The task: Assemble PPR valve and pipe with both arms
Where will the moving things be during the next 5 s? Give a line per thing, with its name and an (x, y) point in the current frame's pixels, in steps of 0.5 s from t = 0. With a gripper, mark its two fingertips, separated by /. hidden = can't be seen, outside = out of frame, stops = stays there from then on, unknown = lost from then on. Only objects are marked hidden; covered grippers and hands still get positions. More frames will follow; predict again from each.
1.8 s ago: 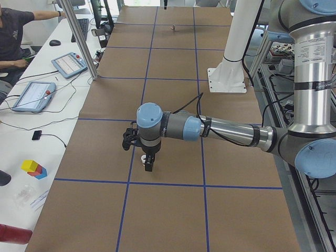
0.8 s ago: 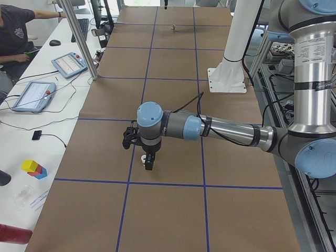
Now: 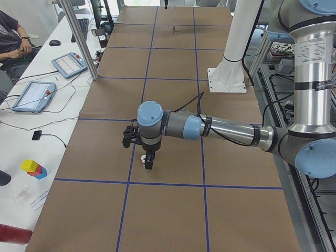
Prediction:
robot's left gripper: (150, 166)/(154, 149) (149, 165)/(153, 147) (150, 162)/(154, 145) (150, 159)/(155, 142) (151, 151)/(155, 136) (152, 147)/(156, 133) (148, 153)/(154, 139) (146, 163)/(151, 149) (142, 164)/(147, 151) (141, 163)/(145, 152) (141, 163)/(145, 154)
robot's right gripper: (166, 10)/(166, 5) (166, 10)/(166, 5) (166, 10)/(166, 5) (167, 14)/(166, 9) (169, 17)/(167, 12) (172, 20)/(171, 15) (173, 22)/(172, 17) stops

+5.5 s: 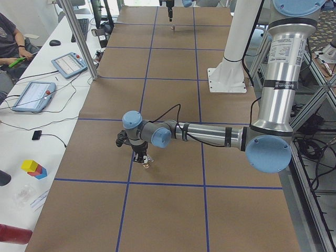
white and brass PPR valve: (146, 161) (150, 132) (154, 104) (156, 81) (156, 74) (157, 72) (157, 73) stops
robot's left gripper: (142, 162)/(145, 156) (142, 147)/(144, 141) (145, 105)/(146, 100) (156, 77)/(156, 73) (156, 70)/(156, 67) (156, 70)/(156, 67) stops

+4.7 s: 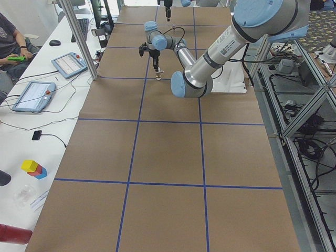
robot's left gripper: (157, 72)/(158, 69) (157, 72)/(158, 69) (158, 73)/(158, 67) (157, 69)/(159, 61) (159, 71)/(161, 62) stops
robot's right gripper: (169, 22)/(168, 18) (169, 22)/(168, 18) (169, 22)/(168, 18) (169, 22)/(168, 18) (170, 24)/(170, 19) (171, 28)/(172, 23) (173, 30)/(173, 26) stops

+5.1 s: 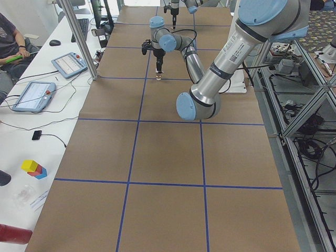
robot's left gripper: (160, 74)/(162, 65) (160, 74)/(162, 65) (159, 77)/(161, 68) (155, 88)/(159, 79) (148, 101)/(154, 92) (146, 108)/(153, 98) stops
robot's right gripper: (175, 29)/(175, 27) (175, 29)/(175, 28) (169, 28)/(169, 27) (157, 34)/(158, 32) (156, 49)/(157, 48) (156, 61)/(157, 59) (158, 64)/(159, 62) (158, 66)/(159, 63) stops

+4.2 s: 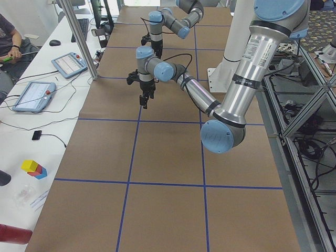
robot's right gripper: (159, 67)/(160, 65) (159, 67)/(160, 65) (159, 68)/(160, 65) (159, 68)/(160, 66) (159, 68)/(160, 66) (158, 70)/(159, 67) (159, 70)/(160, 68) (159, 70)/(160, 68) (157, 71)/(161, 64) (159, 58)/(163, 52) (160, 41)/(161, 35)

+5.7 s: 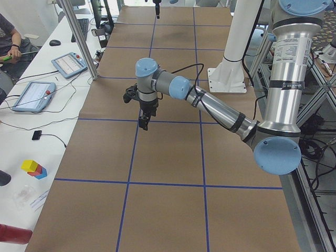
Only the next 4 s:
robot's left gripper: (146, 129)/(154, 116) (145, 152)/(153, 136) (145, 155)/(152, 139) (146, 155)/(151, 138) (146, 157)/(151, 140) (145, 166)/(150, 149) (145, 173)/(149, 155) (146, 176)/(149, 158) (147, 182)/(149, 163)
robot's right gripper: (159, 20)/(160, 15) (162, 12)/(162, 8) (164, 12)/(164, 7) (164, 11)/(164, 6) (164, 10)/(165, 5) (165, 9)/(165, 4) (166, 8)/(167, 3) stops

